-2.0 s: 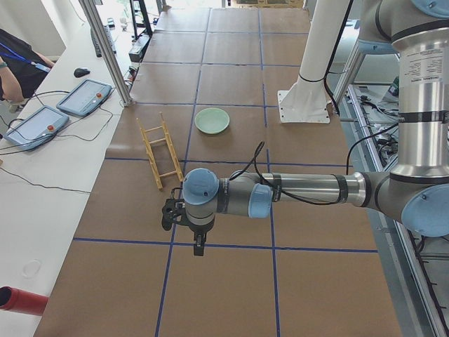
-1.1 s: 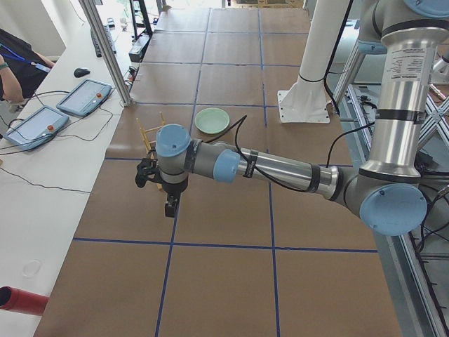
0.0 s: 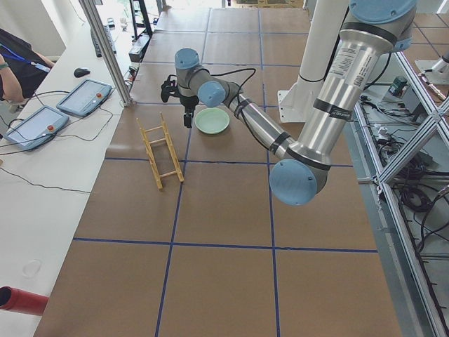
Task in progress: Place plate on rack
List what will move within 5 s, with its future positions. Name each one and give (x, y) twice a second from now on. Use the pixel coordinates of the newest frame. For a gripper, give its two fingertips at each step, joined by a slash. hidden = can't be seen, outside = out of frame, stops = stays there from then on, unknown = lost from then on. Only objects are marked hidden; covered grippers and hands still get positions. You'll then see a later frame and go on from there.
robot's left gripper: (190, 127)/(194, 111) (203, 112)/(204, 98) (203, 104)/(203, 92) (210, 110)/(210, 101) (213, 113)/(213, 104) (212, 114)/(213, 106) (212, 114)/(213, 108) (212, 114)/(213, 109) stops

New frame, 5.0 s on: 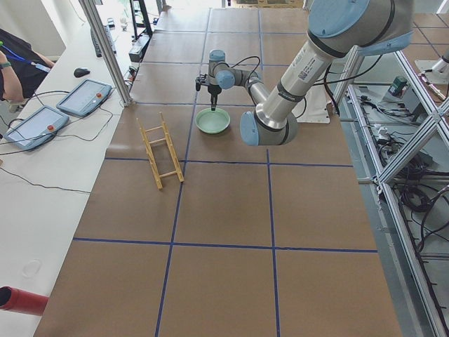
light green plate: (213, 121) (209, 111) (205, 102) (202, 95) (197, 94) (193, 95) (184, 98) (174, 98) (163, 98) (150, 101) (143, 103)
robot's left gripper: (213, 111)/(213, 111) (213, 103)/(213, 102) (211, 88)/(211, 88) (199, 75)/(199, 75) (195, 71)/(195, 70) (196, 74)/(196, 74) (197, 88)/(198, 87) (185, 81)/(185, 80) (166, 78)/(166, 78) (153, 82)/(153, 81) (143, 85)/(143, 84)

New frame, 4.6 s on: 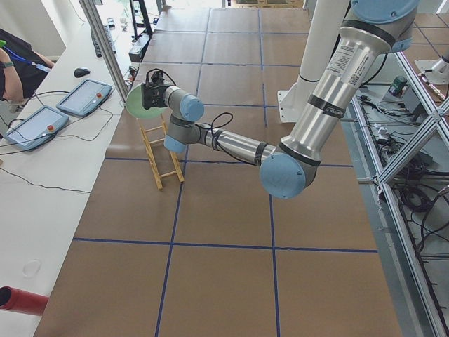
light green plate: (147, 101) (141, 103) (136, 105) (136, 107) (139, 109) (142, 111) (145, 114) (146, 117) (147, 120) stops
robot's left gripper: (150, 83)/(150, 82) (141, 86)/(141, 85) (136, 88)/(136, 87) (136, 90)/(136, 89) (140, 90)/(140, 90) (144, 93)/(144, 92) (146, 97)/(146, 96) (150, 99)/(150, 99) (149, 103)/(149, 102) (149, 104)/(149, 103) (149, 110)/(149, 98)

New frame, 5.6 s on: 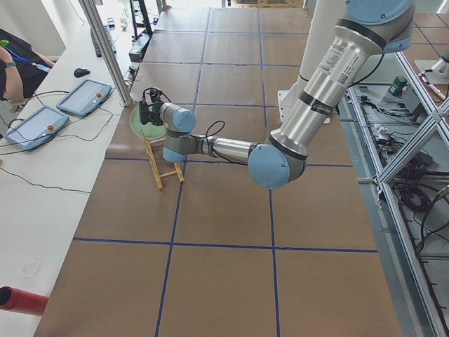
robot's left gripper: (149, 114)/(149, 94) (143, 123)/(147, 103) (143, 140)/(151, 121) (157, 163)/(166, 144) (163, 182)/(174, 165) (163, 207)/(175, 189) (177, 239)/(185, 216) (185, 245)/(189, 221) (189, 242)/(192, 217) (192, 243)/(195, 218) (192, 251)/(194, 225)

